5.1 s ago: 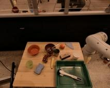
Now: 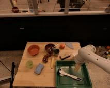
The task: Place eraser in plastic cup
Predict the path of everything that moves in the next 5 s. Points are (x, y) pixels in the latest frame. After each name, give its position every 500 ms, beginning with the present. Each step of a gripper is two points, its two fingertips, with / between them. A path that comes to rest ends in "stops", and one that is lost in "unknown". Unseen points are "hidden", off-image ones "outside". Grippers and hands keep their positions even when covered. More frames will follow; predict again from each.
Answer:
robot's right gripper: (76, 71)/(73, 59) (74, 71)/(71, 59) (72, 66)/(68, 54) (71, 63)/(66, 52) (69, 60)/(64, 50) (68, 58)/(63, 49) (67, 59)/(62, 50) (67, 60)/(63, 51) (68, 61)/(63, 53) (67, 59)/(65, 55) (66, 57)/(66, 57)

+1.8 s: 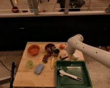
black and white eraser: (65, 57) (65, 57) (65, 57) (65, 57) (65, 57) (65, 57) (65, 57) (64, 56) (62, 56) (60, 55) (58, 55)
robot's right gripper: (70, 61)/(64, 51) (69, 59)/(63, 49) (68, 58)/(62, 49) (67, 59)/(62, 51) (68, 61)/(63, 53) (67, 59)/(64, 54) (66, 57)/(66, 56) (67, 57)/(67, 56) (68, 56)/(67, 56) (68, 55)/(68, 54) (67, 53)/(67, 53)

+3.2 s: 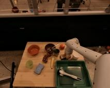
black and white eraser: (65, 57) (63, 56) (61, 56) (59, 55) (57, 55) (55, 54) (53, 54) (51, 53) (49, 53) (47, 52) (45, 52)
robot's right gripper: (66, 57)/(66, 57) (67, 57)/(67, 56) (68, 55)/(68, 55) (68, 54)/(68, 54) (67, 53)/(67, 52) (65, 52)/(65, 51) (62, 52)/(61, 51) (59, 52)/(58, 51) (56, 52)/(56, 51) (52, 51)/(51, 50) (47, 52)/(46, 51)

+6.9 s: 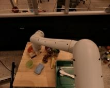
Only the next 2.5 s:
black and white eraser: (34, 54) (34, 55) (33, 56) (31, 57) (29, 59) (28, 61)
robot's right gripper: (36, 54)/(36, 53) (36, 54)/(35, 54) (36, 55)/(35, 54) (34, 56)/(33, 56) (31, 58)/(30, 57) (30, 60)/(29, 59)

